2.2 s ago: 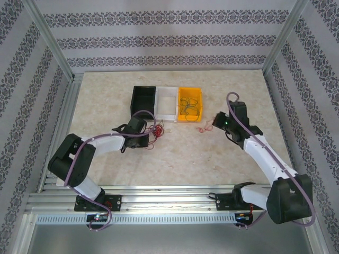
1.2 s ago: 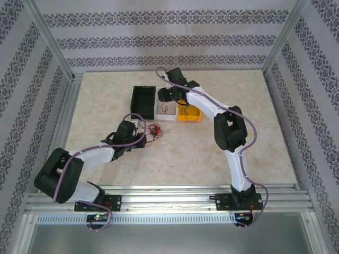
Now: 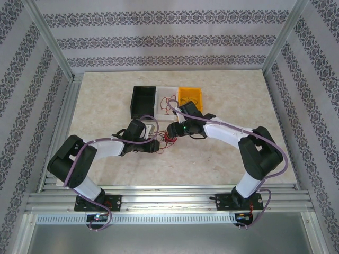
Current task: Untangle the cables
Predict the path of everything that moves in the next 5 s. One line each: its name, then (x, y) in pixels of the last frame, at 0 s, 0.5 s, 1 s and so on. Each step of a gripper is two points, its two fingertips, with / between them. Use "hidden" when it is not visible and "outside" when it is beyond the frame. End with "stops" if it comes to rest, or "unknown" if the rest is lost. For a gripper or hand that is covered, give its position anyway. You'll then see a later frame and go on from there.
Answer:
red cable: (165, 141) (161, 142) (160, 143) (148, 124) (153, 126) (161, 133) (162, 136) (162, 129) (163, 111) (154, 99) (154, 93)
red cable: (169, 138) (166, 139) (165, 139) (163, 133) (162, 133) (163, 136) (164, 139) (163, 138) (161, 134) stops
thin red cable: (167, 138) (164, 140) (162, 140) (148, 123) (155, 129) (165, 139) (165, 143) (169, 144) (177, 143) stops
black cable: (163, 138) (161, 139) (160, 139) (141, 119) (150, 123) (161, 133) (163, 138) (166, 141) (171, 141) stops
black cable: (165, 138) (163, 139) (162, 139) (144, 121) (151, 125) (163, 134) (164, 139) (167, 141) (174, 141) (177, 138) (179, 136)
robot's left gripper: (152, 146)/(158, 146) (148, 138)/(155, 138) (151, 141)/(154, 141) (137, 117)/(137, 117) (149, 124)/(149, 124) (158, 129)/(158, 129) (159, 131)/(159, 131) (161, 129)/(161, 129) (153, 106)/(153, 106) (146, 89)/(146, 89) (156, 88)/(156, 88)
robot's right gripper: (169, 132)/(177, 130) (166, 138)/(174, 136) (166, 137)/(174, 136) (175, 134)/(182, 136) (180, 130)/(188, 132) (164, 128)/(172, 127) (160, 135)/(170, 132) (162, 138)/(173, 136) (182, 138)/(193, 139) (189, 135)/(201, 137) (200, 121)/(213, 124)

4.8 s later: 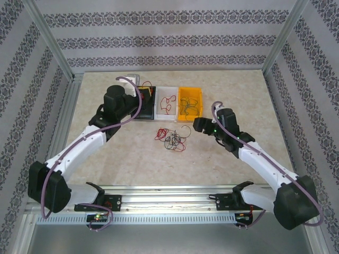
red cable: (147, 93) (164, 93) (170, 102) stops
red cable: (162, 134) (162, 134) (162, 134) (162, 134) (162, 134) (162, 134) (163, 134) (166, 135) (168, 135) (169, 136) (170, 137)
robot's left gripper: (148, 89)/(148, 89) (163, 88)/(163, 88) (167, 96)/(167, 96) (168, 92)/(175, 94) (158, 89)/(169, 91) (151, 127)/(159, 129) (150, 127)/(158, 129) (152, 131)/(158, 132) (157, 128)/(163, 130) (161, 130)/(166, 131) (164, 132)/(168, 132)
robot's right gripper: (196, 121)/(209, 123) (200, 122)/(213, 126) (200, 125)/(212, 128) (200, 125)/(212, 128) (194, 128)/(206, 130) (180, 134)/(191, 134) (172, 141)/(183, 140) (182, 141)/(191, 141) stops

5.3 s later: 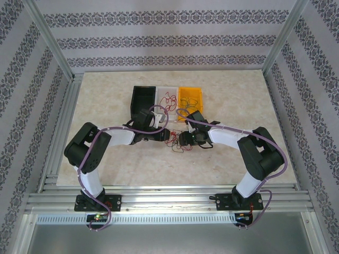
red cable: (171, 137) (173, 136) (158, 133) (155, 130) (152, 129) (148, 127) (147, 127) (125, 117) (144, 99) (164, 103) (167, 105)
thin red cable: (185, 144) (185, 144) (188, 142) (171, 140) (157, 138) (161, 137) (184, 138) (196, 140) (198, 140) (196, 141) (194, 142)
black cable: (177, 142) (177, 142) (169, 140) (162, 140) (155, 141) (159, 138) (183, 138) (194, 140) (196, 141) (194, 141) (189, 143)
black cable: (181, 138) (181, 138) (180, 135) (169, 137) (159, 139) (163, 139) (186, 137) (198, 139) (200, 139) (199, 140) (194, 142)
robot's left gripper: (165, 134)/(169, 135) (169, 135)/(171, 135) (152, 132)/(152, 132) (137, 118)/(137, 118) (149, 129)/(149, 129) (145, 128)/(145, 128) (137, 124)/(137, 124) (117, 116)/(117, 116) (139, 99)/(139, 99) (158, 91)/(169, 91) (155, 121)/(165, 123)
robot's right gripper: (182, 141)/(192, 141) (182, 141)/(192, 141) (187, 140)/(196, 141) (195, 137)/(204, 140) (162, 135)/(174, 131) (164, 138)/(166, 137) (189, 138)/(190, 138) (199, 141)/(199, 141) (199, 141)/(199, 141) (198, 142)/(199, 142) (178, 145)/(184, 145)

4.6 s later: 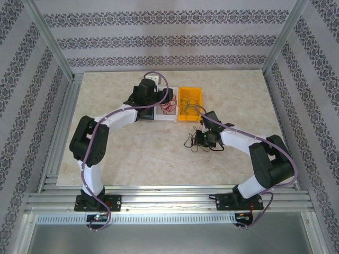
thin red cable: (196, 141) (194, 142) (192, 143) (190, 144) (188, 137) (198, 132) (193, 123) (179, 110) (166, 91) (168, 79) (164, 90)
black cable: (194, 141) (188, 144) (182, 146) (176, 149) (167, 142) (141, 137) (141, 134) (144, 134) stops
black cable: (199, 140) (192, 142) (186, 144) (180, 146) (171, 140) (141, 138) (135, 137) (139, 137) (142, 137) stops
robot's left gripper: (159, 91)/(170, 91) (153, 128)/(163, 131) (166, 143)/(175, 149) (173, 148)/(175, 149) (161, 143)/(161, 143) (124, 138)/(124, 138) (135, 136)/(135, 136) (137, 134)/(137, 134) stops
robot's right gripper: (197, 142)/(197, 142) (177, 144)/(184, 143) (181, 136)/(188, 136) (181, 140)/(185, 140) (192, 133)/(192, 133) (212, 135)/(212, 136) (193, 116)/(193, 116) (174, 97)/(174, 97) (164, 78)/(165, 78) (174, 69)/(175, 69) (166, 82)/(167, 82)

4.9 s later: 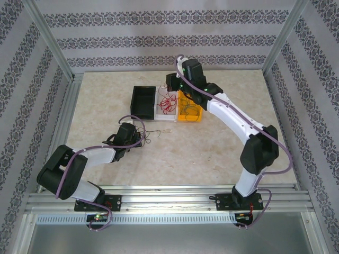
thin red cable: (164, 89) (164, 95) (164, 99) stops
black cable: (147, 134) (147, 134) (146, 133) (151, 135) (153, 139) (150, 140) (148, 140) (146, 137) (149, 130) (152, 135) (150, 138)
black cable: (144, 137) (144, 137) (143, 134) (149, 136) (153, 139) (152, 141) (151, 141) (156, 139) (174, 134) (186, 136) (185, 138)
robot's left gripper: (138, 136)/(138, 136) (137, 136)/(137, 136) (137, 132)/(137, 132) (140, 132)/(140, 132) (146, 141)/(154, 141) (139, 135)/(147, 135) (141, 141)/(144, 141) (142, 136)/(142, 136) (117, 130)/(117, 130) (97, 139)/(97, 139) (77, 139)/(77, 139)
robot's right gripper: (168, 78)/(168, 78) (170, 85)/(170, 85) (170, 97)/(171, 97) (169, 92)/(179, 93) (163, 140)/(171, 136) (154, 146)/(162, 141) (151, 147)/(158, 142) (159, 141)/(159, 141) (184, 133)/(185, 133) (201, 135)/(201, 135) (209, 137)/(209, 138)

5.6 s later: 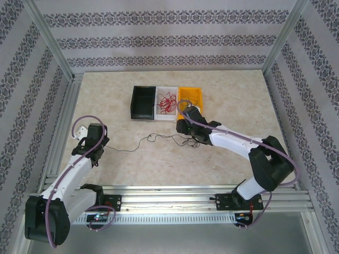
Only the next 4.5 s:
black cable: (146, 142) (146, 142) (148, 140) (154, 132) (146, 130) (147, 141) (142, 140) (48, 132) (87, 127) (112, 102)
black cable: (182, 140) (180, 140) (182, 139) (201, 136) (225, 136) (240, 148) (243, 150) (256, 145) (226, 125) (186, 112)
robot's left gripper: (97, 139)/(97, 139) (97, 138)/(97, 138) (97, 138)/(97, 138) (78, 124)/(78, 124) (63, 130)/(63, 130) (53, 134)/(53, 134) (36, 128)/(36, 128) (31, 123)/(31, 123) (78, 90)/(78, 90) (113, 87)/(113, 87)
robot's right gripper: (181, 125)/(190, 126) (182, 133)/(192, 132) (188, 139)/(189, 139) (220, 128)/(220, 128) (251, 135)/(251, 136) (271, 146)/(271, 147) (276, 150)/(276, 150) (279, 152)/(279, 152) (237, 117)/(237, 117) (196, 73)/(196, 73)

